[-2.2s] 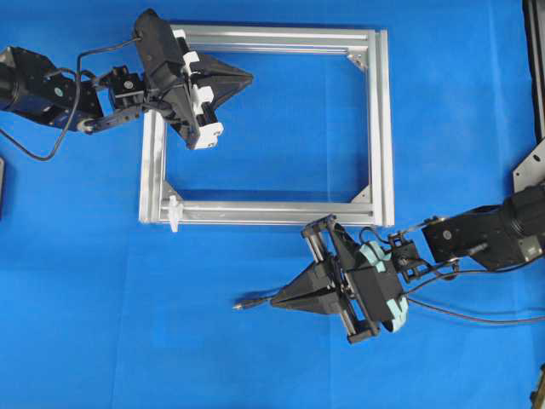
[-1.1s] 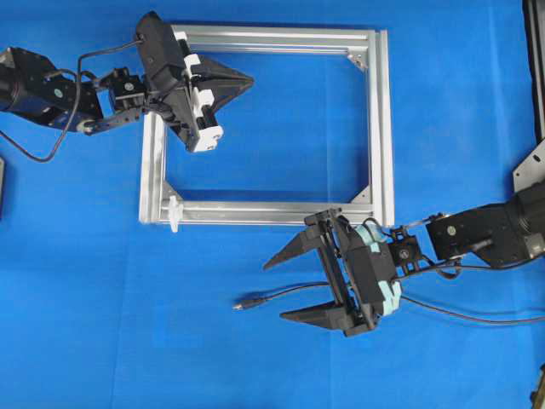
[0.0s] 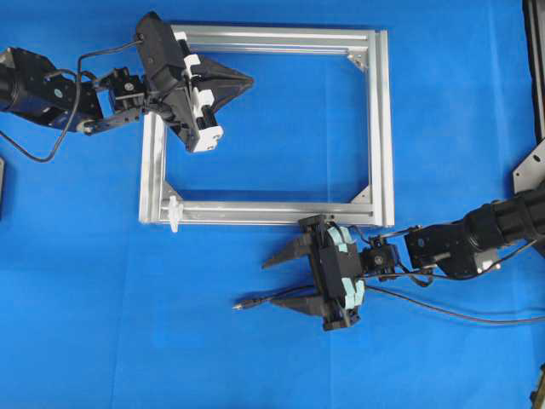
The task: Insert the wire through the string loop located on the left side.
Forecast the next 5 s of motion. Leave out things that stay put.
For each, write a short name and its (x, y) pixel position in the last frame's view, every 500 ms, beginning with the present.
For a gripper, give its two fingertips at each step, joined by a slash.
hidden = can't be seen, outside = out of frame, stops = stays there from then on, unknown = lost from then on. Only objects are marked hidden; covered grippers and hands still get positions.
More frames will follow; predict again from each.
black wire with plug: (389, 295) (390, 291) (389, 290) (389, 290) (389, 290) (389, 286) (391, 268) (392, 250) (390, 247) (374, 255) (367, 260)
robot's right gripper: (274, 307)/(268, 273) (276, 292)/(276, 291) (275, 293)/(275, 292) (279, 293)/(279, 292) (280, 293)/(279, 292) (279, 293)/(279, 292) (279, 293)/(279, 292) (277, 223)/(277, 222) (273, 217)/(273, 216) (239, 216)/(239, 215) (222, 216)/(222, 215)

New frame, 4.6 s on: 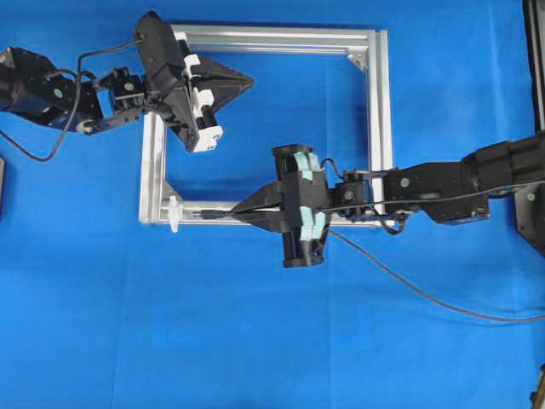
black wire with plug: (370, 257) (366, 260) (363, 262) (363, 262) (363, 262) (363, 262) (356, 264) (343, 266) (339, 266) stops
robot's left gripper: (252, 80)/(253, 84) (252, 80)/(253, 84) (252, 80)/(253, 84) (252, 80)/(253, 84) (252, 80)/(253, 84) (252, 80)/(253, 84) (252, 80)/(253, 84) (252, 80)/(254, 83) (252, 80)/(253, 83) (206, 83)/(208, 86) (135, 98)/(136, 101)
robot's right gripper: (235, 216)/(235, 215) (221, 216)/(221, 216) (221, 216)/(221, 216) (221, 216)/(221, 216) (221, 216)/(221, 216) (221, 216)/(221, 215) (212, 217)/(212, 216) (179, 219)/(179, 218) (175, 216)/(175, 215) stops

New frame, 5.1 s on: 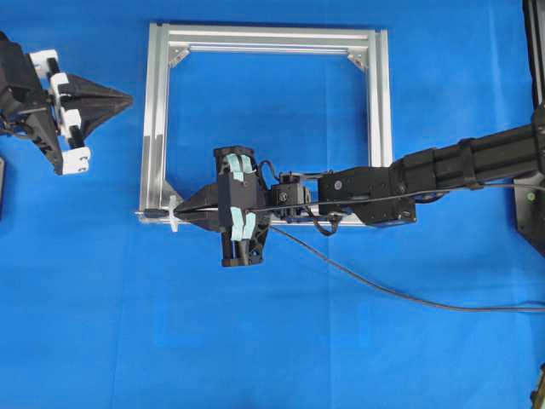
black wire with plug: (339, 266) (339, 266) (339, 266) (339, 266) (339, 266) (339, 266) (339, 266) (339, 266) (334, 266) (326, 266) (318, 267)
robot's left gripper: (128, 98)/(129, 101) (136, 154)/(136, 158) (129, 203)/(129, 207) (134, 181)/(125, 236) (149, 182)/(142, 239) (166, 189)/(160, 244) (167, 190)/(161, 244) (167, 211)/(166, 219) (166, 211)/(165, 219) (166, 211)/(165, 219) (137, 206)/(136, 214)
robot's right gripper: (176, 215)/(176, 214) (176, 215)/(176, 214) (176, 214)/(176, 213) (176, 214)/(176, 213) (176, 213)/(176, 212) (176, 213)/(176, 212) (176, 213)/(176, 212) (177, 213)/(177, 212) (180, 223)/(181, 202) (181, 242)/(183, 185) (181, 242)/(183, 184)

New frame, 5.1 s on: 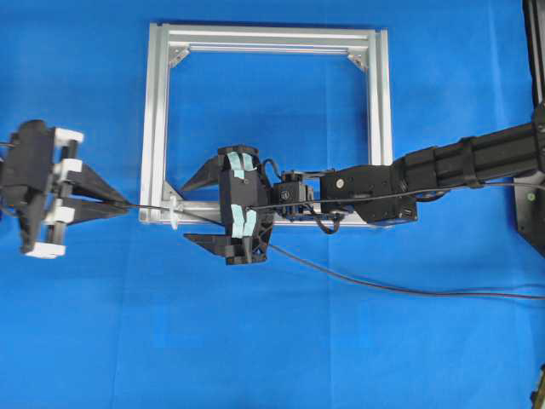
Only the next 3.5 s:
black wire with plug: (317, 267) (290, 257) (276, 250) (273, 249) (285, 249) stops
robot's left gripper: (128, 204)/(127, 212) (65, 190)/(63, 199) (29, 175)/(26, 184) (26, 173)/(23, 183) (33, 144)/(14, 213) stops
robot's right gripper: (181, 242)/(183, 184) (181, 242)/(183, 184) (181, 242)/(183, 184) (181, 242)/(183, 184) (181, 241)/(184, 184) (173, 226)/(179, 168) (165, 204)/(172, 137) (165, 201)/(171, 133)

